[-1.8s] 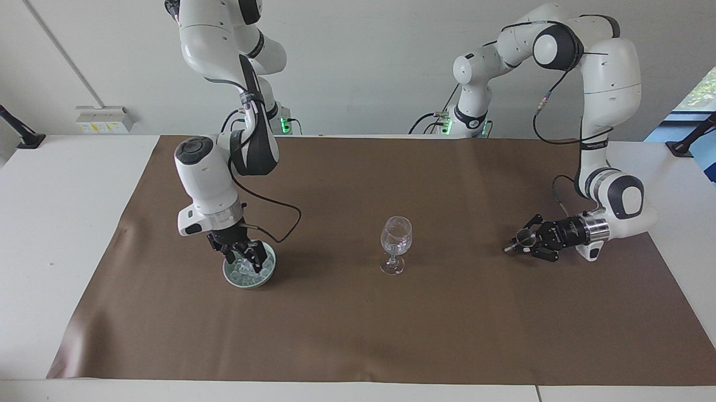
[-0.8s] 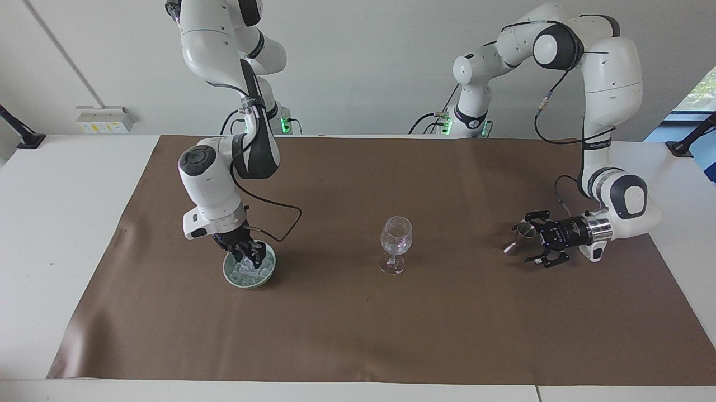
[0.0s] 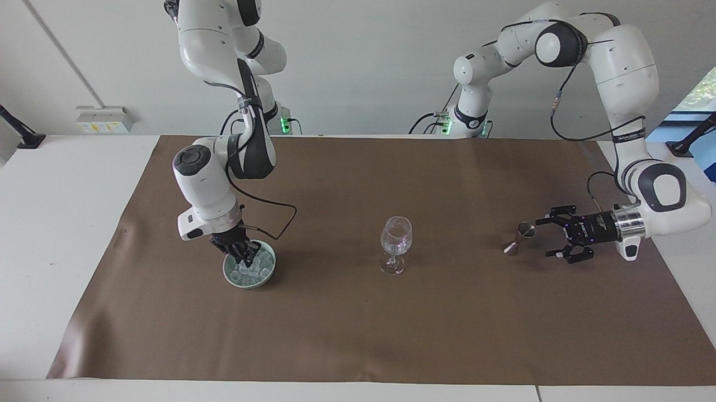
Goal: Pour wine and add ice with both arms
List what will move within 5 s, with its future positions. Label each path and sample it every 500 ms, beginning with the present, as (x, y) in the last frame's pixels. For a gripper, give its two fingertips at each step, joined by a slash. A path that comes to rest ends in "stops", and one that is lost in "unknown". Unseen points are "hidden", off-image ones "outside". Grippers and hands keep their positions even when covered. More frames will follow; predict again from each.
clear ice cube: (244, 266) (236, 261) (295, 249) (366, 222) (388, 212) (392, 212) (392, 215) (391, 218) (393, 221) stops
robot's left gripper: (546, 253)/(537, 225) (573, 243)/(564, 215) (587, 232)/(582, 207) (591, 215)/(601, 198) (592, 201)/(616, 194) (571, 186)/(606, 183) (547, 173)/(584, 172) (544, 166)/(581, 166) (546, 160)/(584, 159) (547, 159)/(586, 158) (551, 155)/(590, 154)
robot's right gripper: (242, 263)/(249, 265) (234, 260)/(242, 262) (291, 248)/(300, 249) (362, 222)/(371, 221) (385, 211)/(395, 210) (392, 208)/(401, 207) (388, 215)/(396, 215) (390, 217)/(399, 217) (390, 220)/(399, 220) stops

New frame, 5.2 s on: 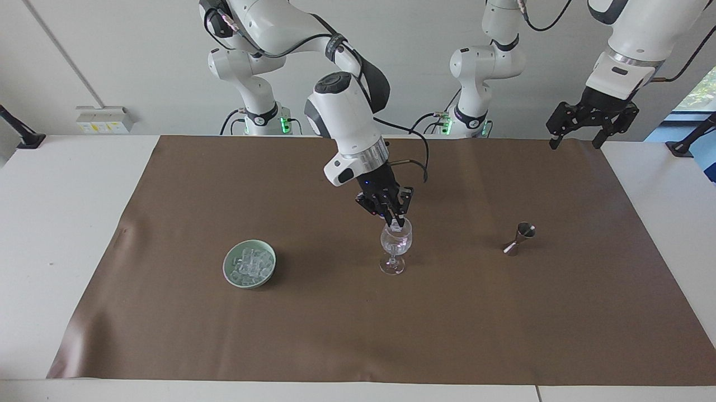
clear ice cube: (395, 226) (398, 225) (399, 232) (398, 241) stops
robot's right gripper: (393, 225)/(401, 225) (396, 223)/(405, 223) (395, 223)/(406, 223) (395, 223)/(406, 223) (384, 214)/(396, 214) (314, 187)/(329, 187) (248, 176)/(278, 173) (190, 168)/(231, 163) (153, 158)/(195, 154) (137, 146)/(181, 144) (138, 146)/(183, 143)

